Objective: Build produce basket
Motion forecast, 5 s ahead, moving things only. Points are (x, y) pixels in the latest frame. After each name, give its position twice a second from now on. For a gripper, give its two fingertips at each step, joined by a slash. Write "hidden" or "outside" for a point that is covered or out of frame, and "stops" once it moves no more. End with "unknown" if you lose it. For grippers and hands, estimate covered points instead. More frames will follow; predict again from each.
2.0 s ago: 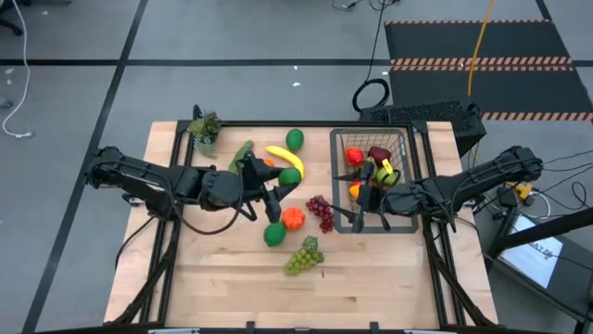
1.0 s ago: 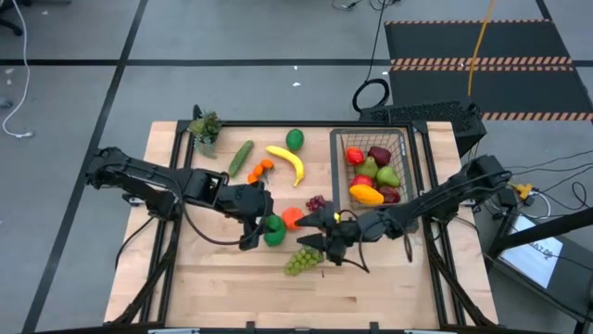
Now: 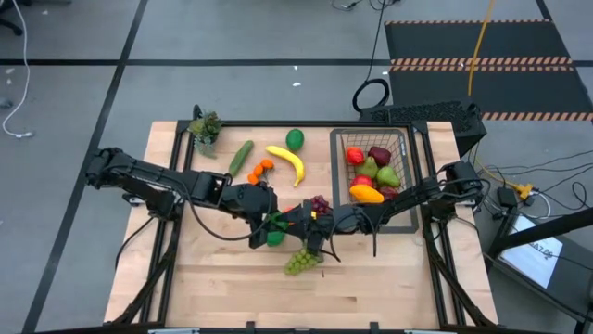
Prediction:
small green lime: (278, 221) (279, 222) (281, 225) (286, 203) (315, 167) (351, 143) (374, 139) (384, 144) (389, 145) stops
robot's left gripper: (282, 216)/(282, 229) (286, 214)/(286, 228) (285, 195)/(287, 218) (262, 172)/(272, 193) (260, 174)/(270, 195) (260, 175)/(270, 197) (260, 176)/(270, 197) (262, 177)/(272, 199) (264, 180)/(273, 202) (265, 194)/(271, 216) (270, 230)/(276, 254)
robot's right gripper: (279, 229)/(277, 218) (279, 227)/(277, 218) (279, 229)/(277, 218) (282, 208)/(285, 195) (303, 176)/(309, 161) (351, 135)/(363, 125) (364, 141)/(376, 135) (379, 143)/(391, 138) (376, 143)/(393, 135) (372, 148)/(385, 136) (381, 144)/(394, 132)

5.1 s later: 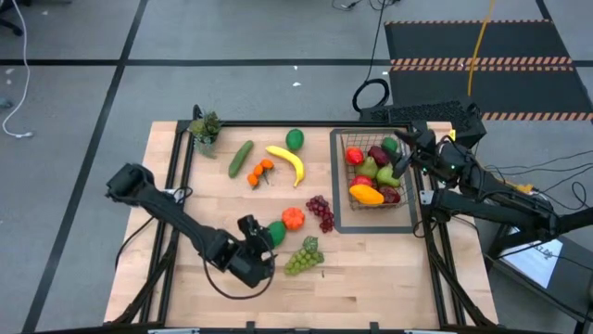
green avocado: (274, 234) (274, 233) (274, 232) (274, 231) (275, 230) (278, 226) (281, 221) (283, 216) stops
robot's left gripper: (269, 229)/(277, 254) (267, 222)/(278, 244) (267, 222)/(279, 243) (267, 222)/(278, 242) (270, 223)/(277, 241) (274, 211)/(279, 231) (281, 202)/(278, 220) (288, 204)/(280, 215) (290, 207)/(280, 213) (288, 204)/(281, 216) (285, 202)/(285, 224)
robot's right gripper: (381, 145)/(393, 133) (378, 150)/(389, 137) (378, 152)/(388, 138) (377, 152)/(387, 139) (373, 160)/(380, 144) (364, 167)/(369, 149) (361, 172)/(365, 153) stops

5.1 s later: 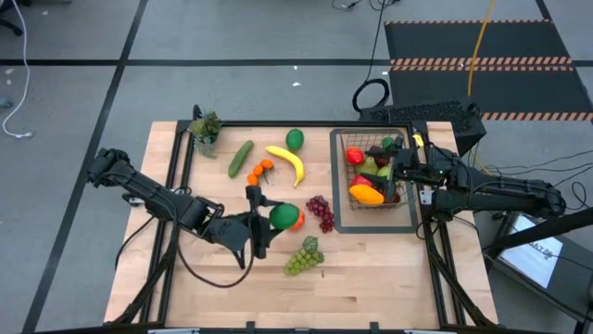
green avocado: (284, 216) (284, 214) (284, 213) (287, 214) (292, 217) (293, 219) (293, 220) (293, 222) (296, 223) (305, 210) (336, 181)
robot's left gripper: (285, 203)/(286, 226) (282, 206)/(289, 228) (280, 208)/(291, 224) (283, 201)/(291, 224) (293, 205)/(295, 227) (295, 210)/(293, 232) (293, 211)/(292, 232) (292, 211)/(292, 232) (296, 202)/(296, 229) (282, 191)/(286, 214) (280, 188)/(285, 211)
robot's right gripper: (361, 172)/(364, 153) (361, 174)/(364, 154) (361, 176)/(364, 156) (359, 182)/(361, 160) (339, 208)/(336, 184) (318, 222)/(315, 196) (302, 231)/(298, 208) (291, 234)/(288, 214) (292, 236)/(288, 217) (301, 223)/(299, 201) (330, 189)/(336, 169)

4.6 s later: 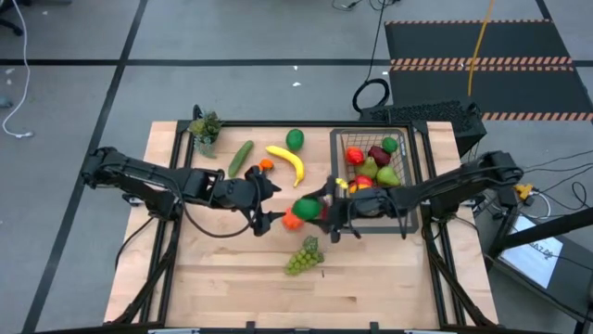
green avocado: (307, 209) (341, 177) (360, 171) (371, 171) (374, 173) (377, 175) stops
robot's left gripper: (281, 190)/(286, 213) (280, 188)/(285, 211) (280, 186)/(285, 209) (281, 181)/(288, 203) (281, 181)/(287, 204) (281, 181)/(287, 204) (278, 158)/(289, 179) (279, 127)/(295, 140) (285, 127)/(302, 138) (288, 133)/(306, 144) (285, 135)/(303, 145)
robot's right gripper: (304, 218)/(303, 197) (334, 185)/(341, 165) (355, 175)/(366, 158) (366, 178)/(377, 165) (375, 178)/(388, 165) (371, 180)/(385, 166) (359, 156)/(374, 138) (365, 131)/(385, 114) stops

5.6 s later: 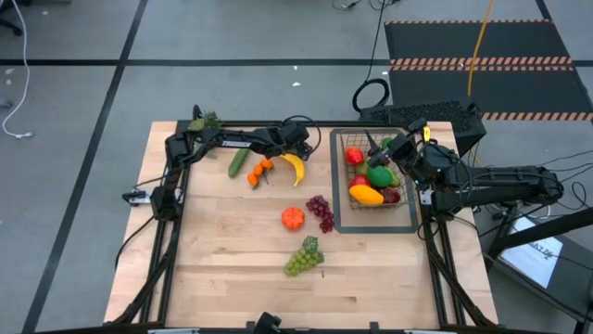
green avocado: hidden hidden (300, 119) (306, 126) (312, 133) (313, 135) (314, 136) (315, 138) (316, 142) (316, 147) (312, 152)
robot's left gripper: (286, 138)/(301, 145) (289, 133)/(302, 142) (291, 113)/(303, 130) (303, 115)/(306, 136) (312, 123)/(307, 141) (316, 129)/(308, 143) (313, 126)/(310, 146) (309, 125)/(314, 147) (307, 128)/(318, 148) (311, 141)/(319, 162) (308, 145)/(309, 167)
robot's right gripper: (366, 129)/(386, 113) (365, 131)/(386, 114) (365, 132)/(385, 115) (365, 132)/(385, 115) (365, 132)/(385, 115) (365, 132)/(385, 115) (365, 132)/(385, 115) (365, 132)/(385, 115) (365, 132)/(385, 115) (362, 135)/(382, 117) (349, 155)/(357, 136)

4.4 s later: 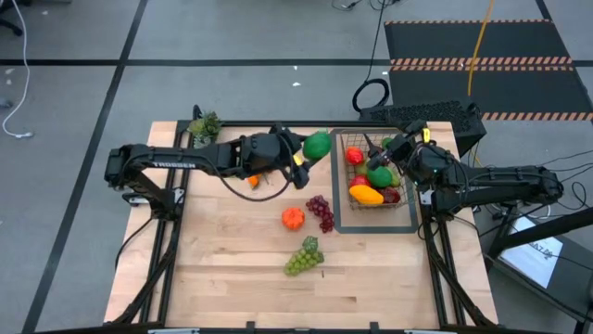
green avocado: (317, 146) (313, 151) (309, 156) (311, 160) (314, 164) (317, 164) (324, 159) (343, 143) (358, 139) (367, 140) (372, 143)
robot's left gripper: (310, 138)/(320, 158) (311, 146)/(313, 169) (305, 144)/(303, 165) (308, 149)/(305, 169) (311, 154)/(307, 175) (312, 154)/(309, 175) (302, 145)/(300, 169) (285, 145)/(287, 169) stops
robot's right gripper: (364, 133)/(384, 116) (351, 151)/(362, 130) (329, 168)/(335, 151) (318, 170)/(321, 154) (315, 169)/(316, 154) (315, 168)/(317, 155) (324, 166)/(327, 152) (339, 146)/(347, 134) (354, 144)/(364, 133) (361, 146)/(373, 136) (362, 145)/(377, 134)

